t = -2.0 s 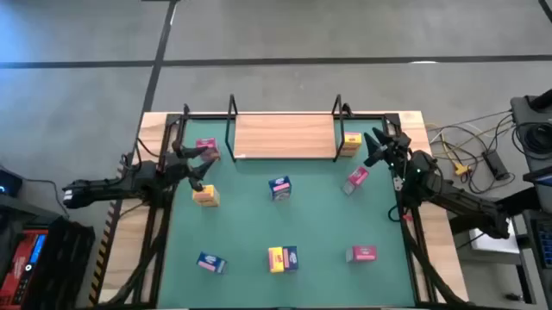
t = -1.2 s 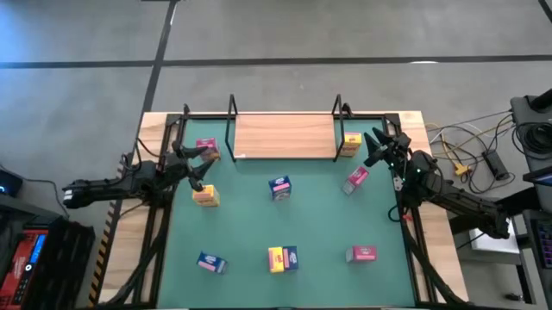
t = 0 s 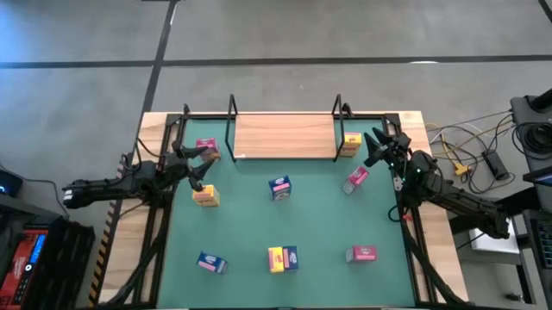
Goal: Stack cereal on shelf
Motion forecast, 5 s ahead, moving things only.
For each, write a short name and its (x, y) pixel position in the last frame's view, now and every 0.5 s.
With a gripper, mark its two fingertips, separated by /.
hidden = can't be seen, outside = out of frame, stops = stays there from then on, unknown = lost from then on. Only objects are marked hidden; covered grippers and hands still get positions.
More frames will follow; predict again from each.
robot's left gripper: (208, 147)/(214, 158) (208, 147)/(214, 158) (208, 147)/(214, 158) (208, 147)/(214, 158) (208, 147)/(214, 158) (208, 147)/(214, 158) (208, 148)/(214, 157) (205, 144)/(211, 150) (205, 151)/(214, 154) (200, 177)/(212, 178) (197, 182)/(214, 183)

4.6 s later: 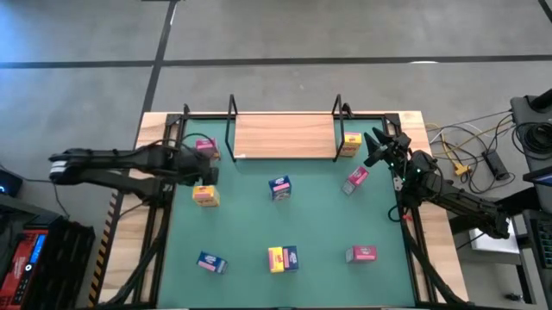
yellow cereal box: (206, 196) (206, 196) (206, 196) (207, 196) (212, 192) (229, 180) (239, 165) (246, 148) (254, 132) (252, 123) (253, 117)
robot's left gripper: (201, 180)/(212, 180) (198, 181)/(216, 182) (194, 188)/(216, 189) (197, 198)/(217, 197) (203, 197)/(218, 196) (219, 183)/(233, 185) (234, 166)/(248, 172) (240, 144)/(253, 150) (247, 130)/(260, 135) (243, 126)/(257, 127) (244, 118)/(258, 120)

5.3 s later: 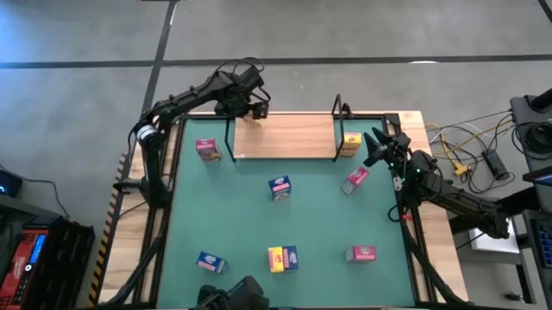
robot's left gripper: (243, 116)/(256, 118) (241, 116)/(255, 118) (240, 116)/(256, 118) (240, 117)/(256, 118) (239, 114)/(256, 114) (239, 110)/(256, 110) (239, 108)/(256, 108) (239, 112)/(257, 113) (238, 114)/(259, 114) (239, 121)/(260, 122) (245, 140)/(266, 143)

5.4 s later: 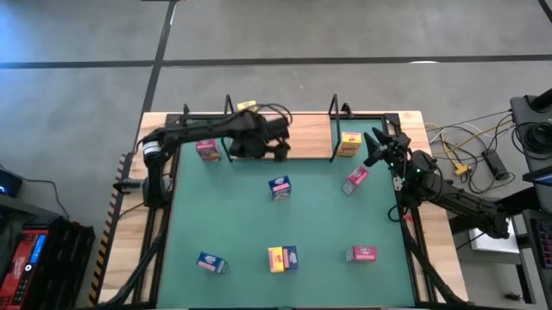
blue cereal box: (280, 188) (280, 188) (280, 188) (280, 188) (281, 186) (282, 173) (283, 151) (280, 130) (279, 121) (279, 116) (279, 113)
robot's left gripper: (254, 158)/(276, 161) (267, 168)/(288, 172) (268, 181)/(290, 178) (269, 187)/(291, 182) (272, 188)/(289, 184) (277, 174)/(294, 174) (276, 149)/(293, 150) (273, 129)/(288, 130) (272, 118)/(287, 118) (273, 115)/(287, 114) (272, 115)/(286, 114)

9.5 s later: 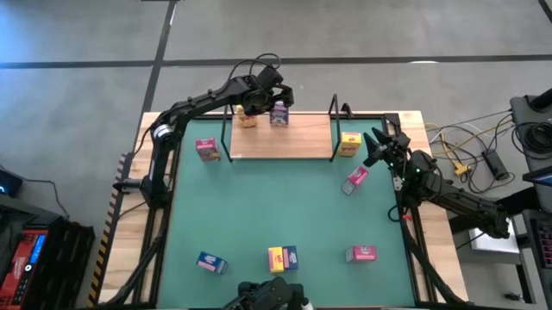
robot's left gripper: (271, 109)/(290, 104) (271, 109)/(290, 104) (264, 109)/(284, 105) (254, 142)/(276, 141) (249, 158)/(271, 160) (236, 168)/(261, 170) (221, 191)/(245, 198) (230, 224)/(252, 234) (255, 230)/(264, 254) (271, 245)/(271, 274) (277, 248)/(276, 276)

